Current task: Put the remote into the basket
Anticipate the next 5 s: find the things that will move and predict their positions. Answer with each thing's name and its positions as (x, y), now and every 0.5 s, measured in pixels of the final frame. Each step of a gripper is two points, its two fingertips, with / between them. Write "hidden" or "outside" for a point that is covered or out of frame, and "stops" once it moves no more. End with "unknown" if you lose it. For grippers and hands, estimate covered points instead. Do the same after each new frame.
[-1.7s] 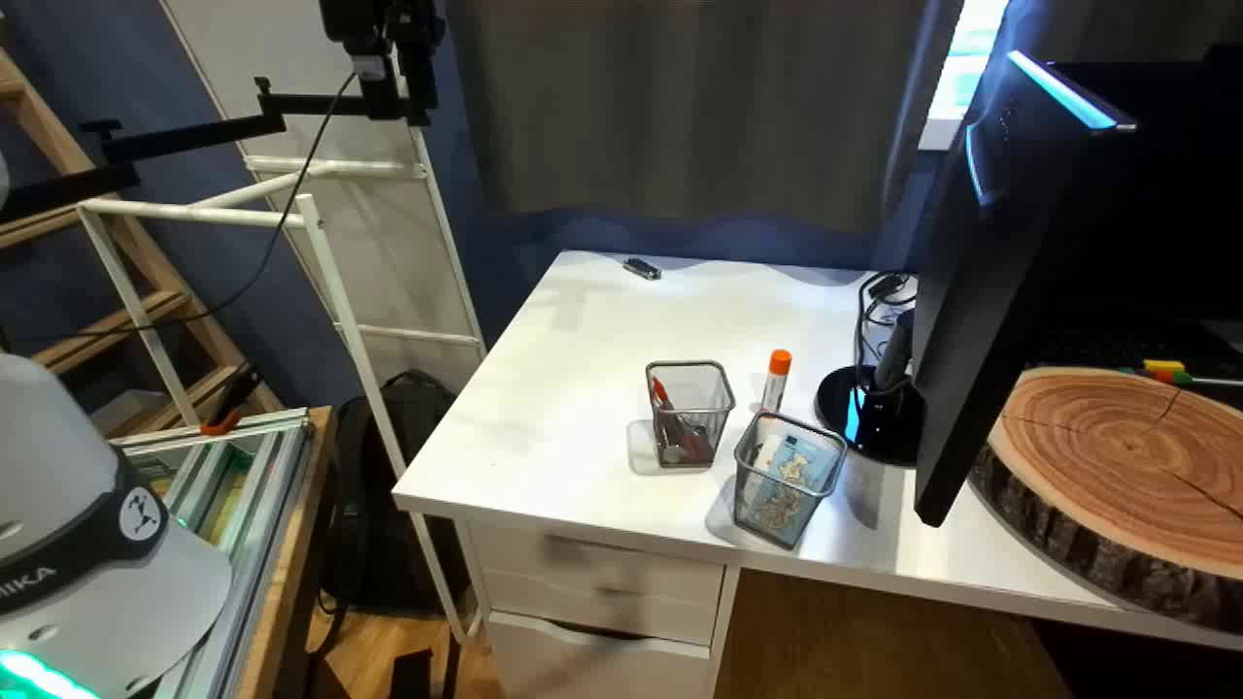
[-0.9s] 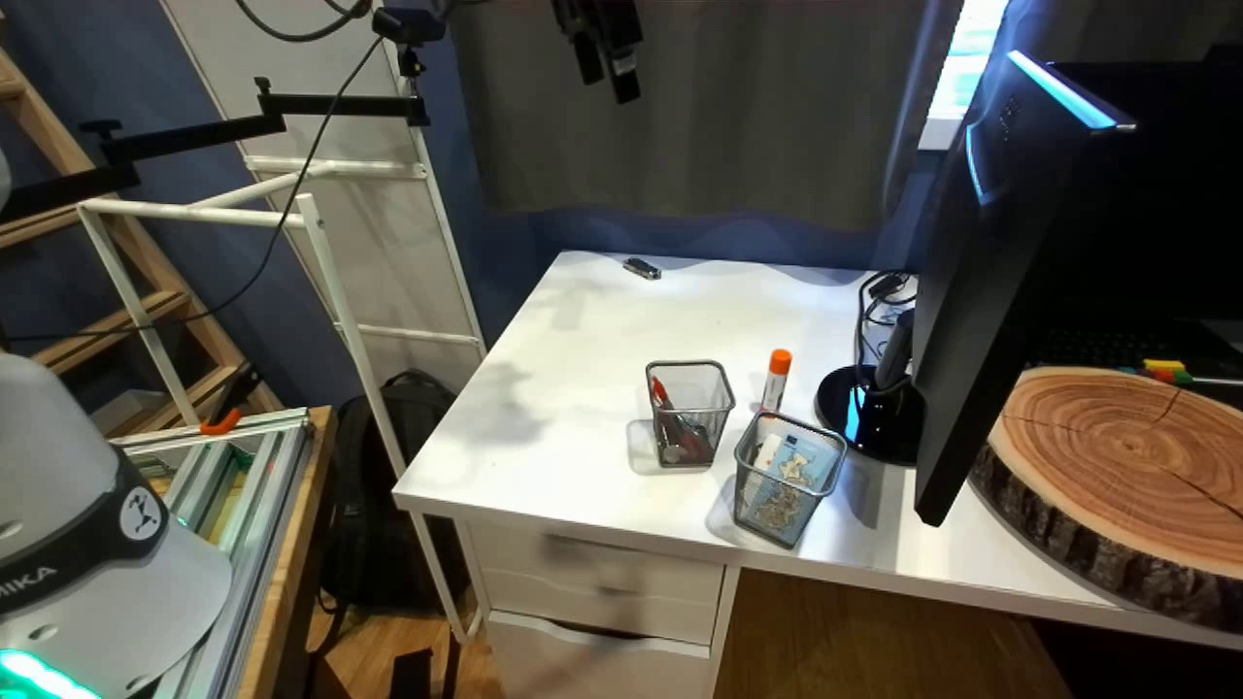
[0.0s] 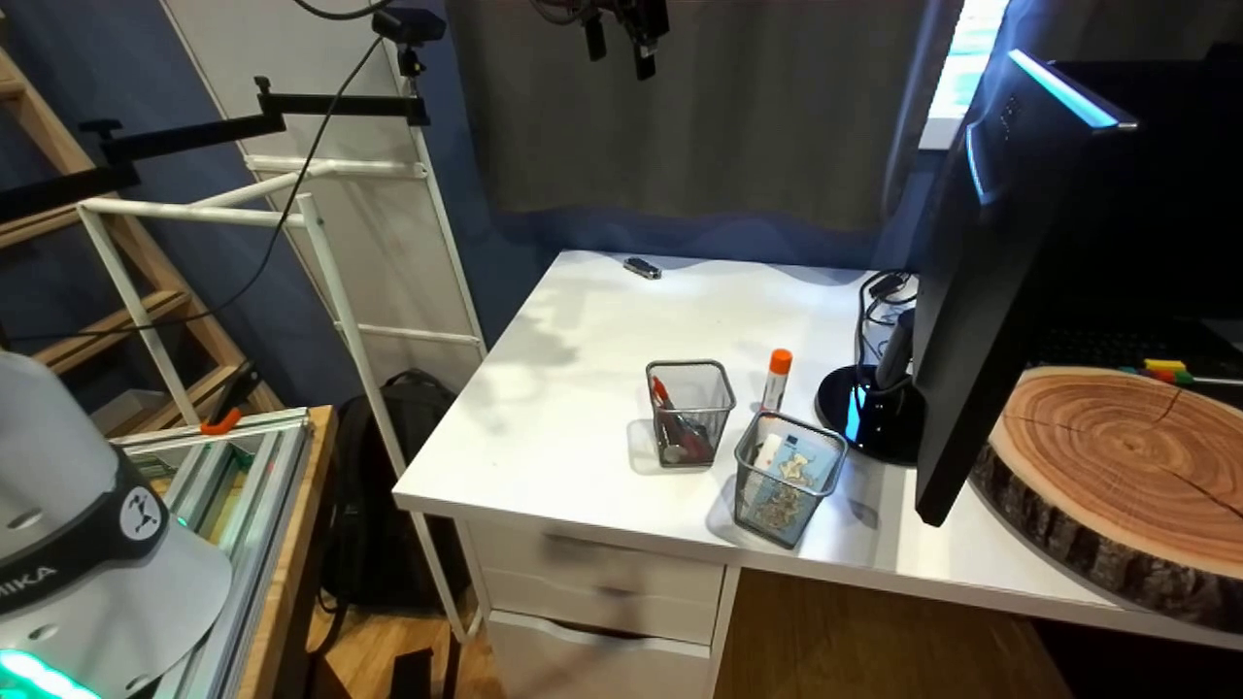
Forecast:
small black remote: (641, 268) (641, 268) (641, 268) (641, 268) (641, 268) (641, 268) (641, 268) (641, 268) (641, 268) (652, 286) (669, 296)
gripper: (648, 79)/(604, 61) (629, 167)/(582, 147) (621, 203)/(576, 180) (655, 195)/(615, 177) (664, 214)/(626, 205) (659, 219)/(622, 210) (650, 234)/(615, 222) (653, 254)/(620, 240) (639, 266)/(607, 247) (650, 299)/(616, 281) (710, 248)/(671, 237)

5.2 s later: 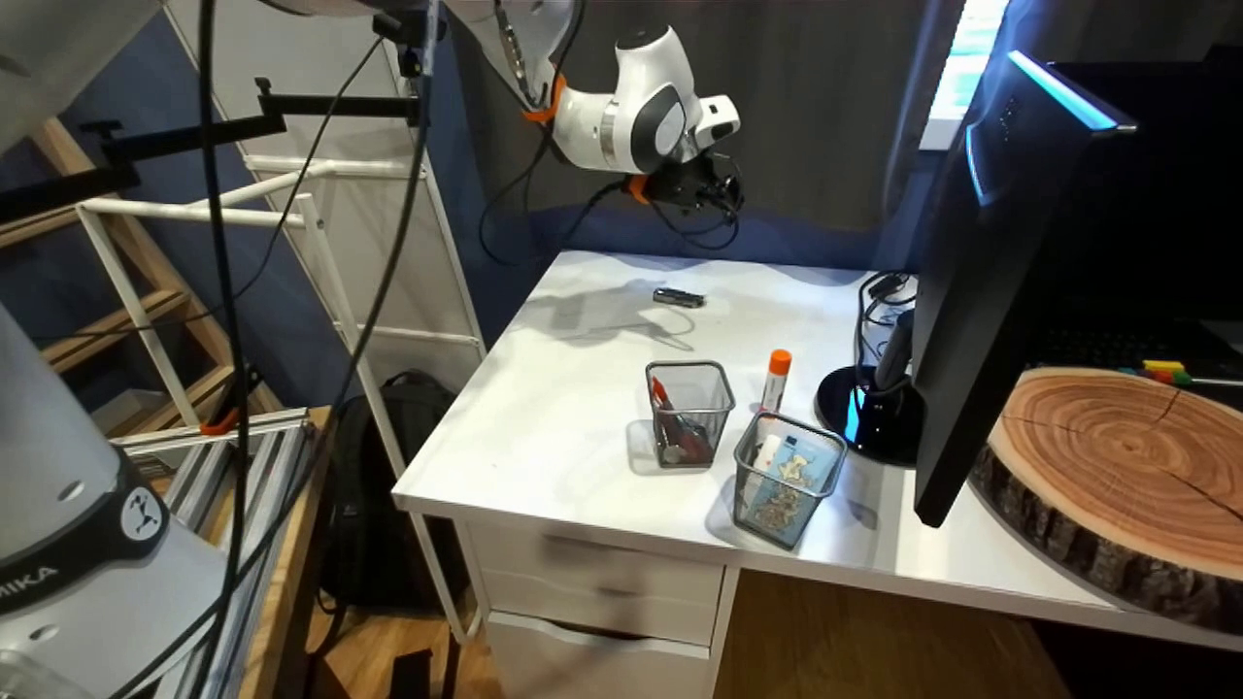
gripper: (730, 221)/(689, 213) (673, 218)/(640, 199) (659, 257)/(631, 235) (664, 273)/(638, 251) (669, 275)/(651, 254) (668, 293)/(652, 274) (674, 299)/(658, 281) (679, 304)/(664, 289) (684, 305)/(672, 294) (682, 315)/(681, 295) (694, 308)/(696, 295)

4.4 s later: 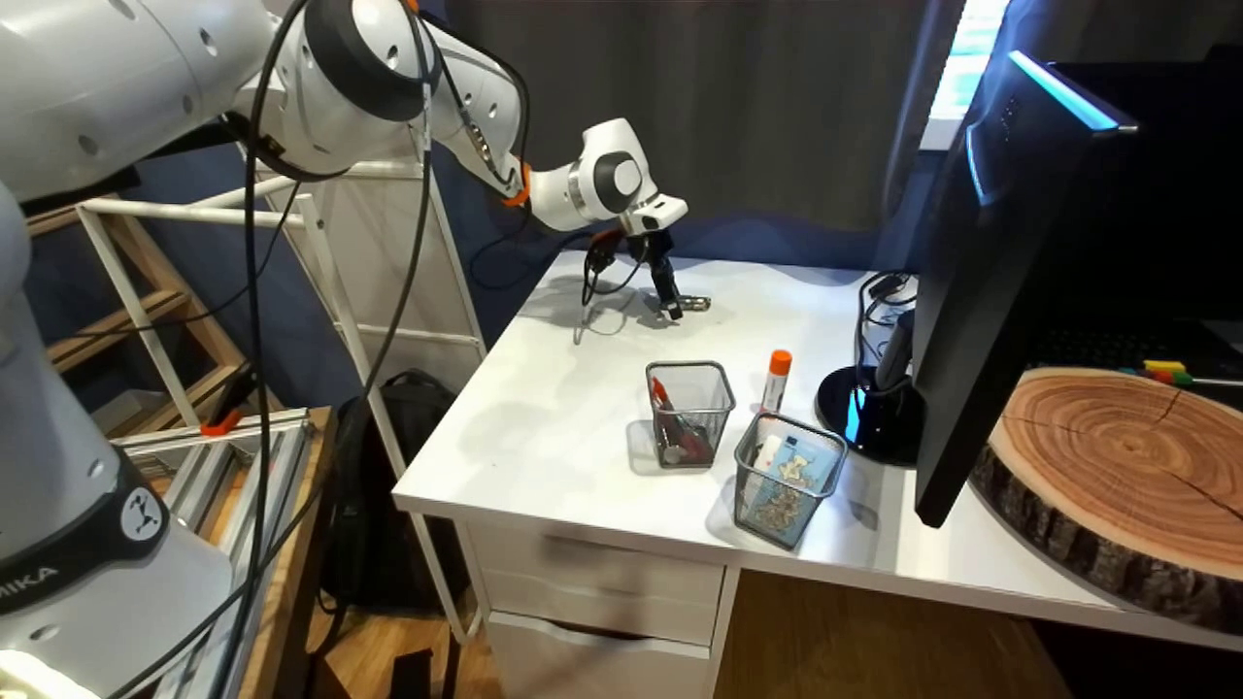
small black remote: (684, 303) (694, 307) (704, 311) (719, 319) (726, 326) (745, 341) (812, 373) (802, 334) (836, 303) (857, 307) (824, 335)
mesh basket with red pen: (688, 414) (688, 414) (688, 414) (688, 414) (688, 414) (688, 415) (694, 434) stops
glue stick with orange cap: (775, 384) (775, 384) (775, 384) (775, 384) (775, 384) (777, 388) (797, 434) (771, 431) stops
gripper: (680, 314)/(678, 296) (693, 311)/(695, 295) (696, 303)/(697, 293) (734, 322)/(735, 310) (733, 327)/(734, 315) (760, 345)/(761, 332) (835, 388)/(840, 368) (812, 333)/(814, 312) (852, 307)/(852, 285) (882, 302)/(881, 278) (843, 357)/(842, 333)

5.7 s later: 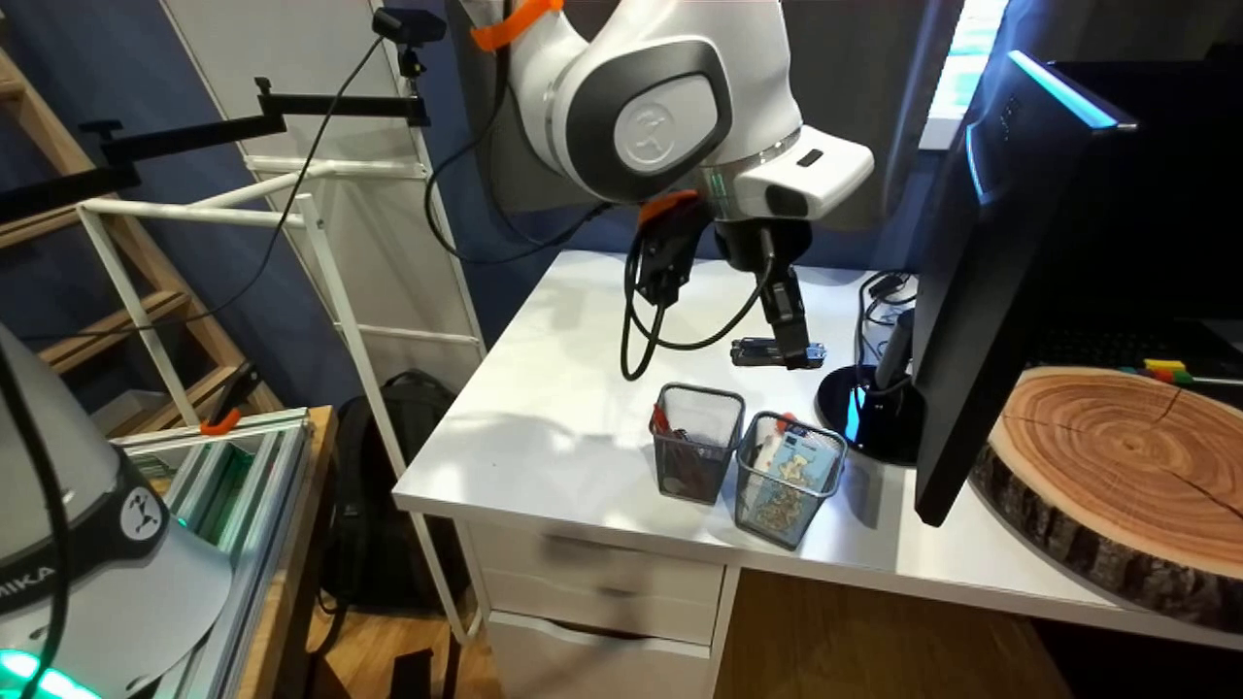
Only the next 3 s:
small black remote: (777, 353) (778, 375) (744, 373) (751, 392) stops
gripper: (800, 364)/(794, 343) (800, 381)/(793, 361) (763, 381)/(760, 363) (761, 408)/(764, 390) (771, 409)/(775, 391) (787, 410)/(793, 391) (768, 407)/(774, 388)

